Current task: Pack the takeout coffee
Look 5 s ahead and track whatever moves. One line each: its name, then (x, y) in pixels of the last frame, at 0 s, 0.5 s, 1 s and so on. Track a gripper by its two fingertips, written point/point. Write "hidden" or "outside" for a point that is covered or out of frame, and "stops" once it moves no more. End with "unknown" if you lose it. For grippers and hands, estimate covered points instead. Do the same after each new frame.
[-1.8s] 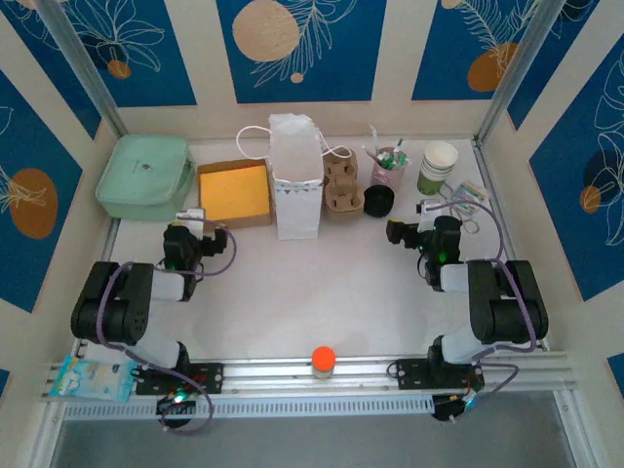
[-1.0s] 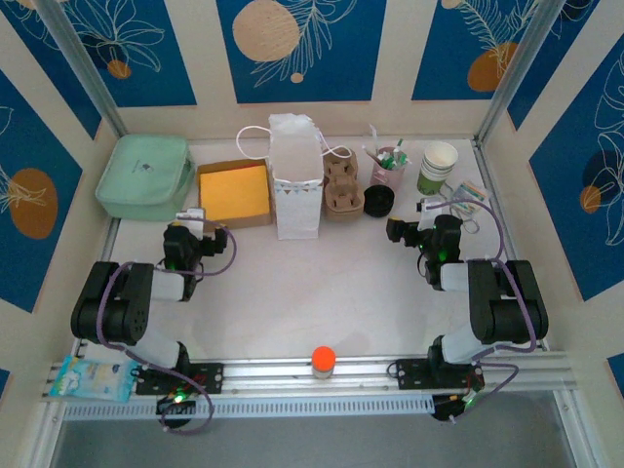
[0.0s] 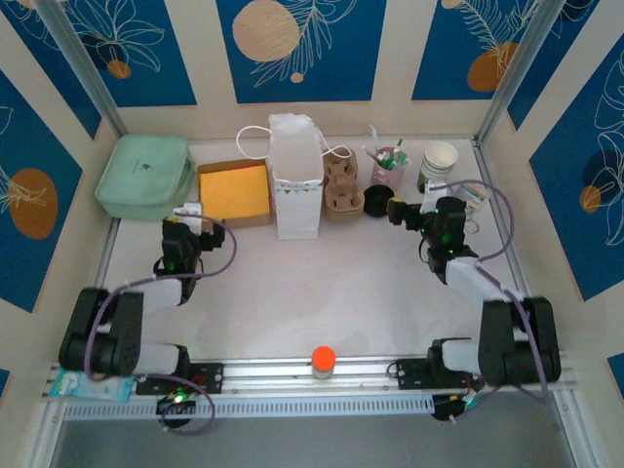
green paper cup: (438, 162) (438, 162) (438, 162) (438, 162) (438, 162) (438, 163) (436, 164) (435, 161) (440, 142) (436, 136) (417, 157)
robot's left gripper: (181, 218)/(216, 219) (179, 203)/(214, 198) (207, 237)/(239, 235) (220, 247)/(250, 246) (220, 247)/(250, 247) (221, 247)/(250, 247) (220, 247)/(250, 247) (221, 247)/(250, 247) (241, 248)/(268, 254) (269, 249)/(290, 251) (287, 231)/(307, 231)
robot's right gripper: (397, 201)/(430, 200) (418, 180)/(449, 195) (438, 157)/(459, 171) (450, 154)/(461, 163) (451, 160)/(461, 166) (451, 162)/(458, 166) (452, 165)/(454, 166) (454, 161)/(455, 162) (456, 154)/(456, 154) (467, 120)/(467, 120) (443, 158)/(443, 159)

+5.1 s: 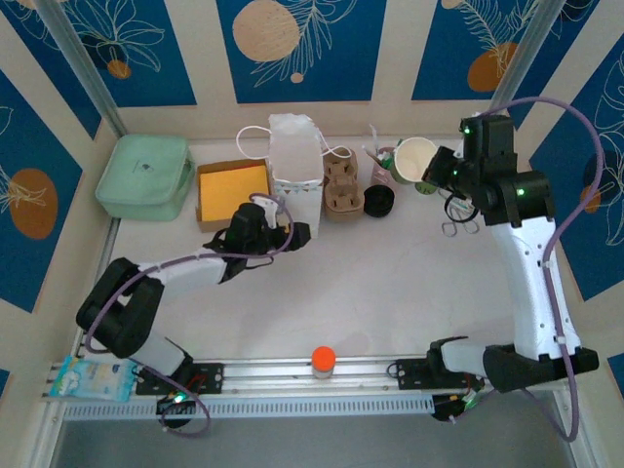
green paper cup: (413, 161) (378, 206) (346, 246) (333, 263) (331, 268) (332, 270) stops
white paper bag: (296, 178) (300, 169) (294, 161) stops
robot's left gripper: (290, 230)/(309, 230) (298, 219)/(317, 218) (294, 210)/(312, 208) (295, 216)/(315, 216) (283, 227)/(304, 231) (278, 234)/(299, 238) (274, 237)/(296, 241) (270, 237)/(292, 242) (268, 236)/(291, 242) stops
robot's right gripper: (438, 165)/(439, 166) (402, 205)/(402, 205) (368, 239)/(368, 239) (352, 253)/(352, 253) (349, 258)/(350, 258) (350, 262)/(351, 262) (351, 262)/(359, 262) (369, 234)/(378, 236) (402, 209)/(411, 216) (394, 206)/(402, 213) (392, 204)/(398, 209)

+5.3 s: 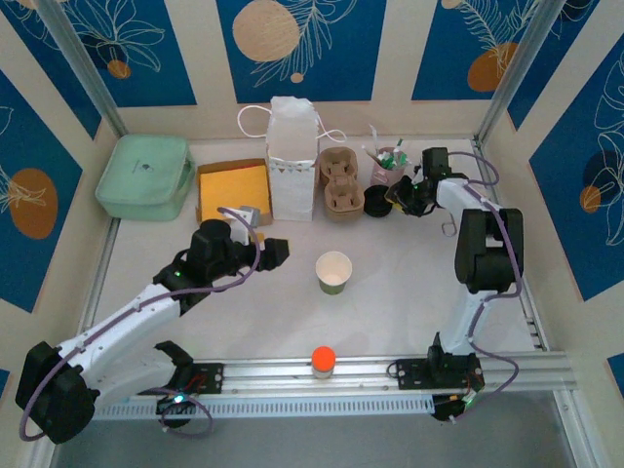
black cup lid: (378, 198) (378, 198) (377, 197) (377, 195) (379, 195) (380, 190) (369, 179) (355, 174) (342, 178) (330, 182) (324, 182)
robot's left gripper: (264, 237)/(288, 242) (263, 238)/(287, 244) (263, 238)/(287, 244) (261, 237)/(285, 244) (261, 236)/(285, 243) (283, 232)/(302, 232) (322, 210)/(324, 195) (327, 206)/(324, 187) (323, 192)/(320, 172) (318, 187)/(315, 169) (312, 181)/(311, 171)
robot's right gripper: (389, 199)/(395, 205) (388, 198)/(393, 202) (390, 200)/(391, 201) (391, 196)/(392, 197) (396, 199)/(396, 199) (400, 197)/(401, 197) (384, 184)/(385, 184) (374, 174)/(374, 174) (359, 181)/(359, 181) (340, 186)/(340, 186) (333, 189)/(333, 189)

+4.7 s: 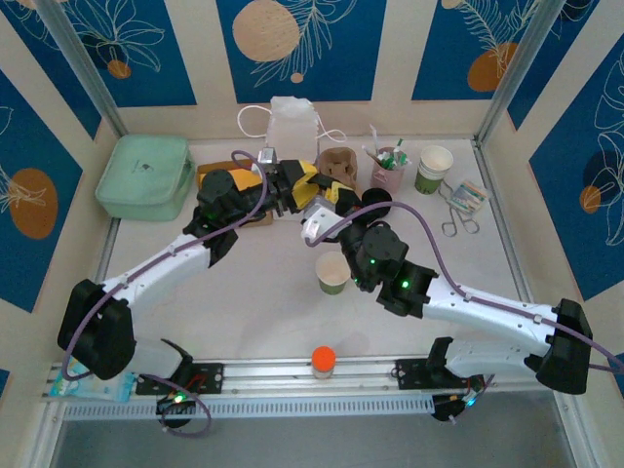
robot's left gripper: (316, 185)/(314, 170) (311, 178)/(310, 172) (308, 175)/(308, 173) (311, 177)/(310, 176) (313, 180)/(312, 178) (311, 175)/(311, 174) (312, 170)/(311, 170) (307, 172)/(306, 172) (312, 176)/(311, 176) stops
robot's right gripper: (335, 187)/(335, 187) (331, 191)/(331, 191) (330, 193)/(330, 192) (331, 198)/(331, 197) (330, 205)/(333, 201) (352, 208)/(374, 190) (377, 196)/(387, 201) (358, 194)/(357, 199) (352, 186)/(350, 190) (349, 183)/(348, 185) (349, 181)/(348, 182)

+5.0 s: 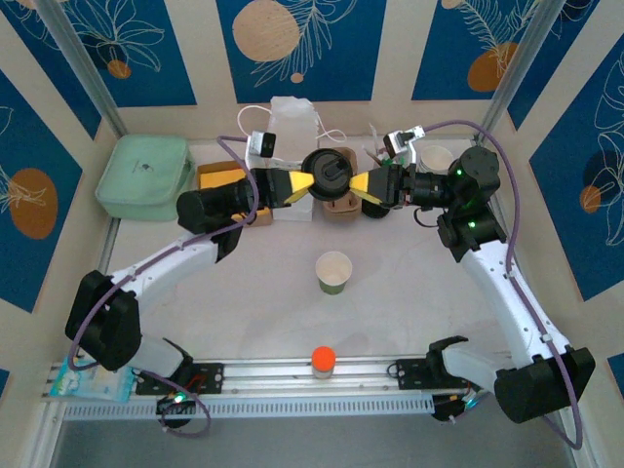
black cup lid: (327, 175) (328, 175) (334, 180) (336, 190) (341, 200) (342, 226) (343, 250) (340, 262) stops
robot's left gripper: (314, 179)/(313, 179) (313, 182)/(312, 182) (325, 192)/(315, 191) (331, 194)/(316, 191) (327, 195)/(316, 191) (296, 196)/(299, 195) (282, 231)/(295, 227) (286, 234)/(299, 229) (288, 238)/(302, 233) (290, 242)/(304, 239) (294, 247)/(309, 244)
robot's right gripper: (349, 181)/(348, 182) (351, 179)/(350, 180) (358, 182)/(358, 182) (359, 192)/(359, 192) (368, 199)/(368, 199) (371, 221)/(371, 221) (361, 253)/(361, 253) (358, 263)/(358, 263) (357, 266)/(358, 266) (357, 270)/(357, 271) (357, 271)/(359, 273)

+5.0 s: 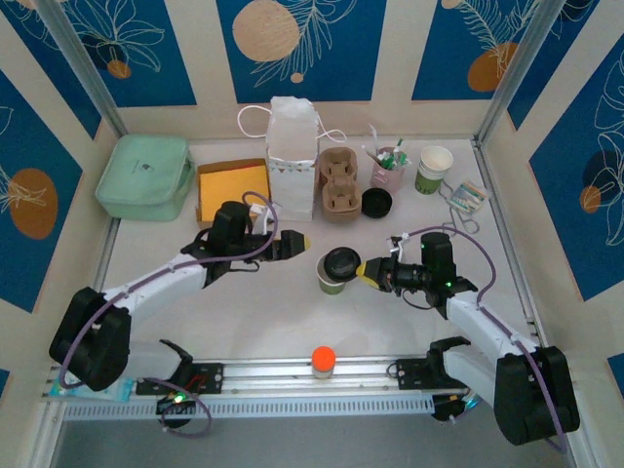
robot's left gripper: (294, 247)/(309, 244) (296, 250)/(311, 247) (298, 249)/(314, 246) (299, 251)/(315, 249) (300, 251)/(316, 249) (300, 252)/(316, 250) (300, 251)/(316, 249) (301, 255)/(318, 253) (305, 264)/(321, 260) (311, 269)/(326, 264) (313, 268)/(328, 263)
robot's right gripper: (357, 271)/(359, 273) (354, 271)/(356, 273) (352, 272)/(354, 275) (350, 272)/(352, 274) (349, 274)/(352, 276) (349, 276)/(352, 279) (348, 278)/(353, 282) (356, 267)/(366, 274) (350, 246)/(362, 251) (340, 255)/(353, 259) (336, 260)/(349, 263)

